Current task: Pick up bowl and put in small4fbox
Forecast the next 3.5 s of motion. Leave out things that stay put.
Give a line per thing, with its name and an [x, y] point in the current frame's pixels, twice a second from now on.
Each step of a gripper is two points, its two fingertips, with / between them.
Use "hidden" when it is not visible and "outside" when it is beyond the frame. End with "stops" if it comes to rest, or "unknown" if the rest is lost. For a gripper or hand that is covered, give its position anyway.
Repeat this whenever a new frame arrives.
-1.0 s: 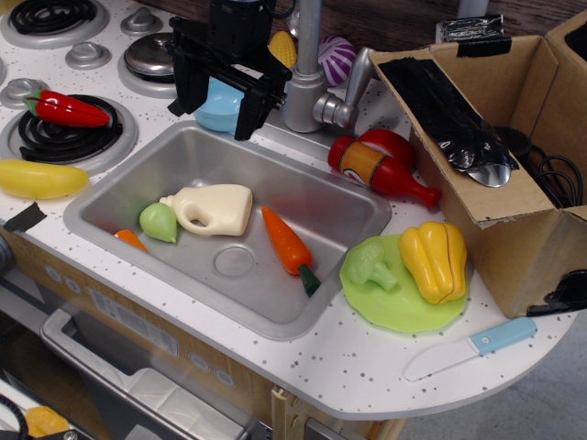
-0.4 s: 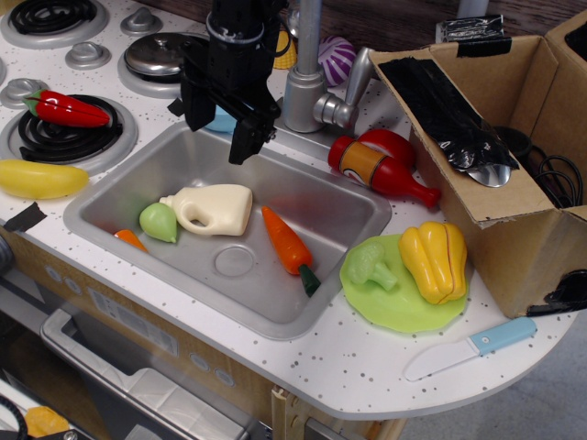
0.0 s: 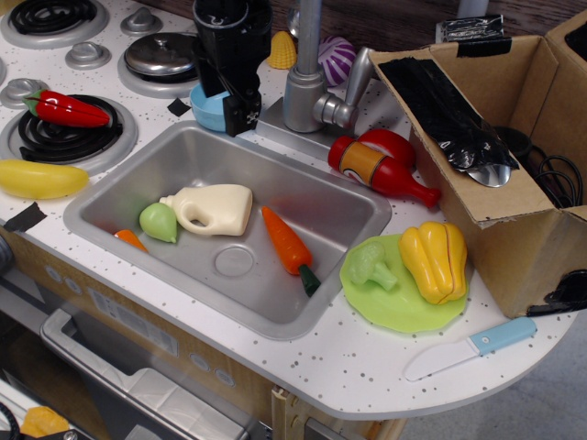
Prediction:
light blue bowl: [223, 105] [223, 105] [223, 105] [223, 106] [216, 88] [290, 51] [396, 19] [493, 14]
black robot gripper: [211, 95]/[234, 135] [224, 102]/[243, 137] [224, 113]/[240, 147] [229, 130]/[233, 141] [240, 109]/[244, 120] [326, 75]/[331, 86] [438, 43]/[444, 55] [535, 33]/[540, 44]

